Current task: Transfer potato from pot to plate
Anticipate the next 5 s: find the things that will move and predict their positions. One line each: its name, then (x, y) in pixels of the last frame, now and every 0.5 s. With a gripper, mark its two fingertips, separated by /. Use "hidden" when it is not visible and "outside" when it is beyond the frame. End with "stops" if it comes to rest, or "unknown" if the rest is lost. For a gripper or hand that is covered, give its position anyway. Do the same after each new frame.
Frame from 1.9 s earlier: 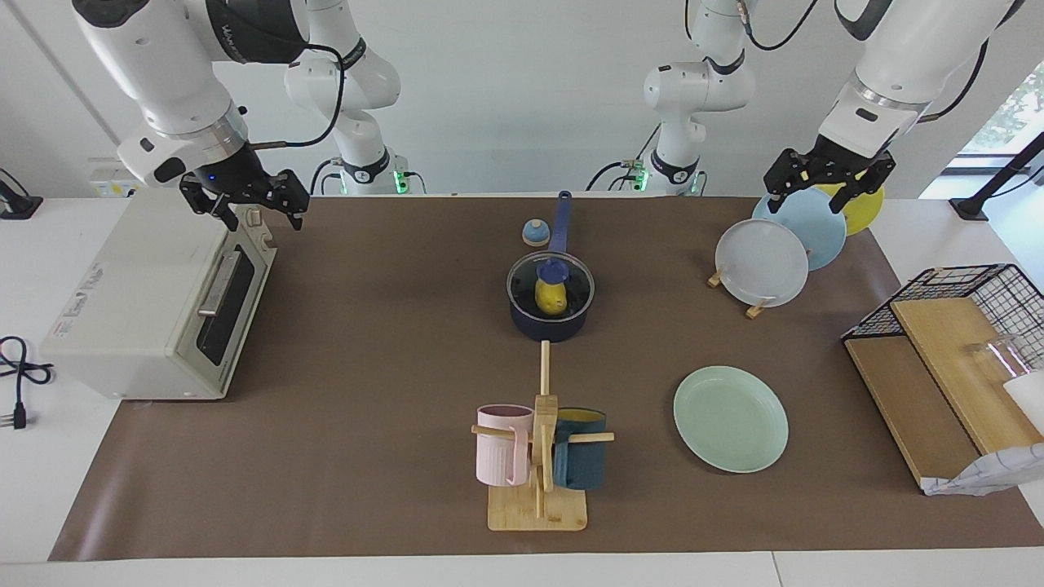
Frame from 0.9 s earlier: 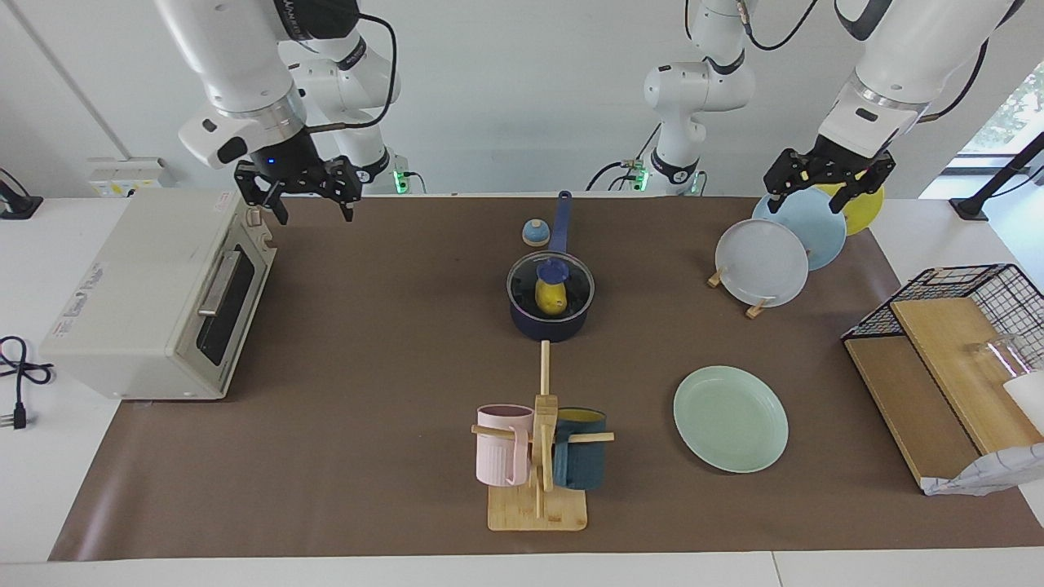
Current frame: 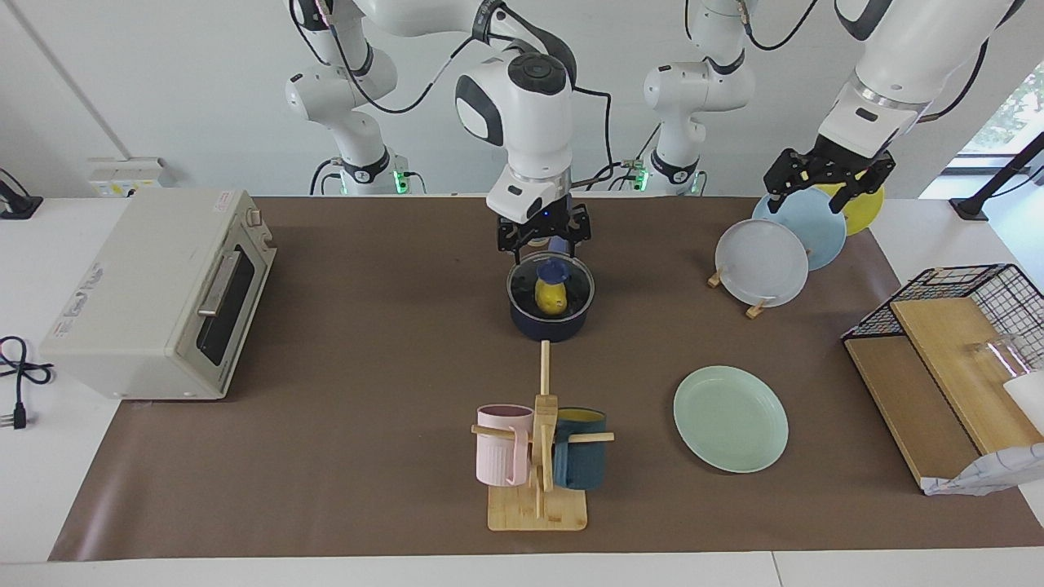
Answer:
glass lid with blue knob: (550, 285) (550, 285) (550, 285) (550, 285) (550, 285) (551, 284) (529, 295) (464, 322) (393, 345) (340, 354) (327, 353)
robot's left gripper: (777, 209)/(834, 209) (777, 209)/(834, 209) (776, 209)/(834, 208) (777, 209)/(834, 208) (777, 208)/(834, 208) (772, 209)/(829, 208) (765, 208)/(821, 206) (677, 225)/(729, 220) (580, 263)/(626, 256) (542, 294)/(586, 287) (542, 300)/(584, 292)
robot's right gripper: (519, 262)/(568, 255) (532, 266)/(577, 259) (532, 275)/(576, 268) (533, 282)/(576, 274) (535, 283)/(572, 277) (538, 284)/(568, 279) (523, 285)/(554, 279) (438, 326)/(470, 316) (346, 353)/(378, 341) (315, 358)/(345, 344) (309, 354)/(340, 340)

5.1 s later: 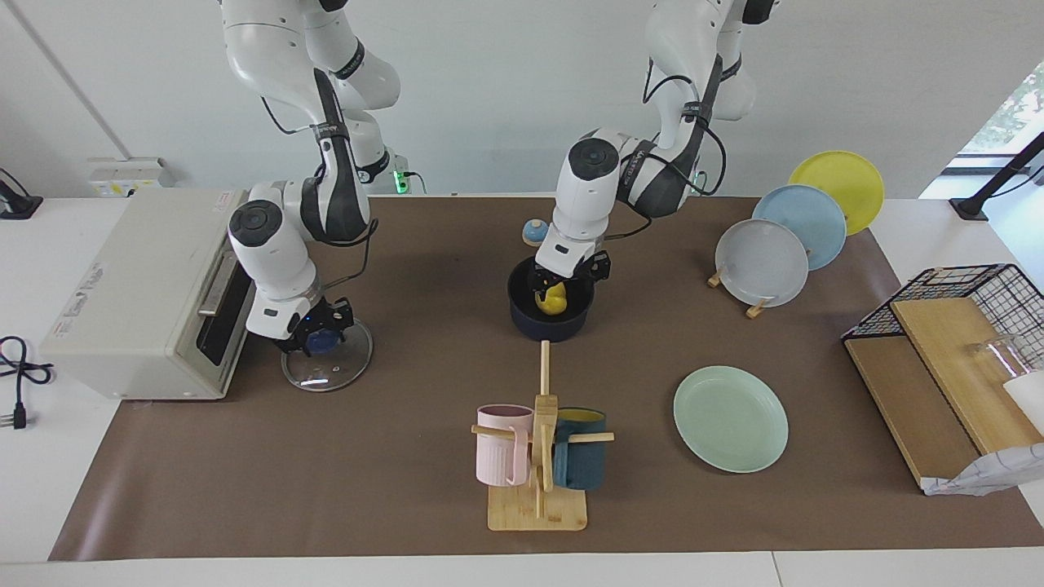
yellow potato: (551, 293) (551, 293) (551, 293) (551, 294) (549, 295) (574, 290) (630, 278) (723, 332) (744, 402) (734, 421) (727, 421)
robot's left gripper: (542, 300)/(584, 292) (532, 297)/(573, 289) (524, 294)/(564, 286) (523, 292)/(563, 285) (530, 295)/(561, 290) (534, 294)/(560, 289) (595, 267)/(625, 260) (722, 320)/(753, 316) (732, 402)/(761, 398) (717, 416)/(745, 413) (726, 408)/(773, 404)
robot's right gripper: (306, 354)/(340, 339) (290, 334)/(340, 315) (252, 250)/(312, 242) (248, 223)/(307, 218) (242, 223)/(301, 220) (234, 224)/(293, 221) stops

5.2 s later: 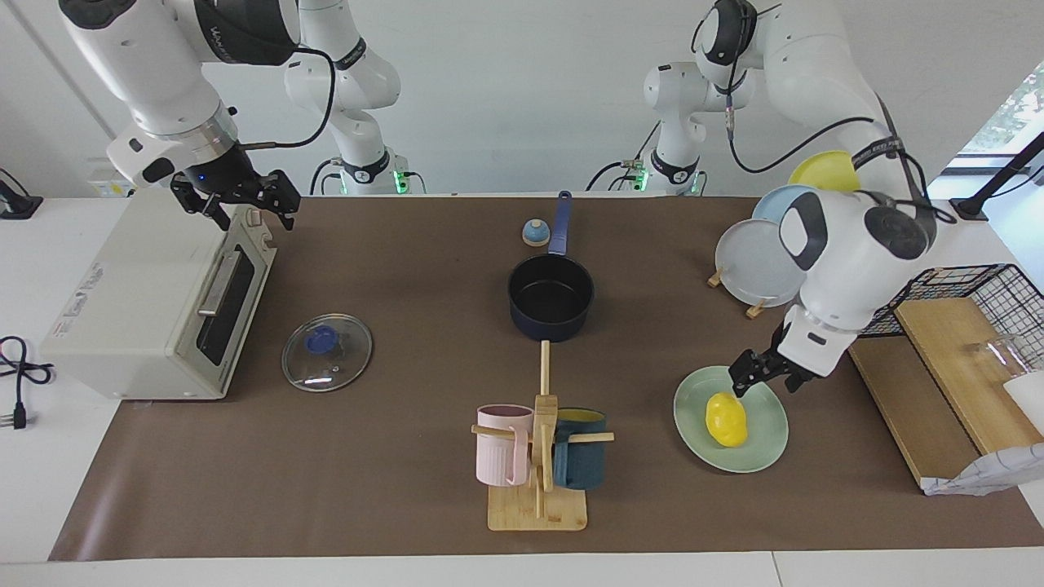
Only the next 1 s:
robot's left gripper: (755, 372)/(805, 367) (796, 251)/(850, 248) (778, 218)/(831, 216)

